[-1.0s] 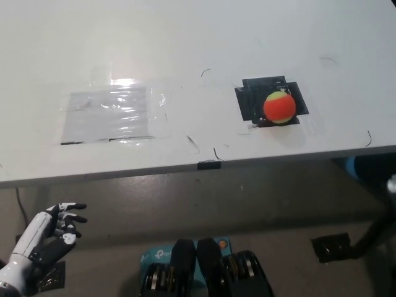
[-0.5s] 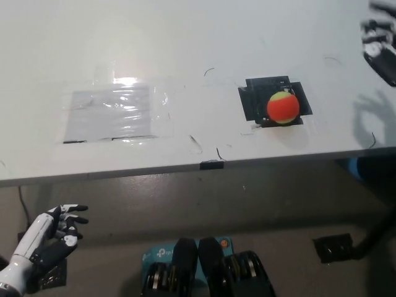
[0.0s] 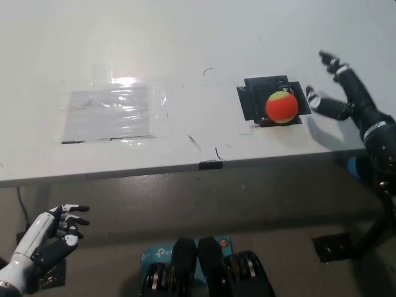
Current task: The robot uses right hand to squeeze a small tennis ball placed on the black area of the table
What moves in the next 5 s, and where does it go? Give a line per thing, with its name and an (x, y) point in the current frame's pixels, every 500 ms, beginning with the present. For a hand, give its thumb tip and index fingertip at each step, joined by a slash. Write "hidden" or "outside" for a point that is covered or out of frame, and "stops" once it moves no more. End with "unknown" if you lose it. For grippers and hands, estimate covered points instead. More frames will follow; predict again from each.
orange and yellow tennis ball: (282, 108) (281, 108) (281, 108) (280, 108) (276, 108) (277, 110) (293, 125) (298, 130) (303, 137) (302, 144) (329, 141)
left hand: (71, 220)/(90, 209) (72, 218)/(91, 207) (76, 217)/(93, 204) (80, 208)/(94, 195) (86, 203)/(99, 189) (88, 199)/(101, 183) (92, 187)/(102, 172) (92, 190)/(102, 177) (93, 191)/(104, 179) (93, 198)/(104, 188) (96, 204)/(106, 194)
right hand: (309, 87)/(320, 53) (293, 91)/(301, 56) (268, 103)/(272, 54) (254, 121)/(270, 68) (255, 118)/(267, 84) (260, 111)/(266, 87) (273, 125)/(270, 100) (277, 130)/(280, 113) (284, 126)/(291, 115) (300, 117)/(309, 100) (331, 120)/(330, 111)

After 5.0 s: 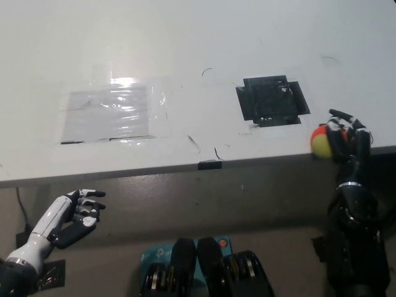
orange and yellow tennis ball: (329, 141) (365, 132) (389, 124) (391, 101) (378, 58) (325, 105) (301, 132) (289, 123) (282, 120) (271, 97) (267, 80)
left hand: (96, 204)/(106, 194) (96, 207)/(105, 196) (95, 209)/(105, 199) (93, 208)/(103, 198) (88, 204)/(98, 194) (88, 207)/(100, 196) (88, 210)/(99, 200) (88, 210)/(99, 199) (88, 209)/(100, 197) (87, 213)/(99, 202) (87, 215)/(99, 204)
right hand: (331, 120)/(330, 111) (378, 114)/(376, 103) (395, 108)/(395, 93) (395, 85)/(395, 67) (395, 40)/(391, 17) (327, 85)/(329, 77) (290, 108)/(297, 99) (270, 107)/(277, 76) (258, 114)/(261, 70) (254, 110)/(260, 57) (256, 98)/(265, 42)

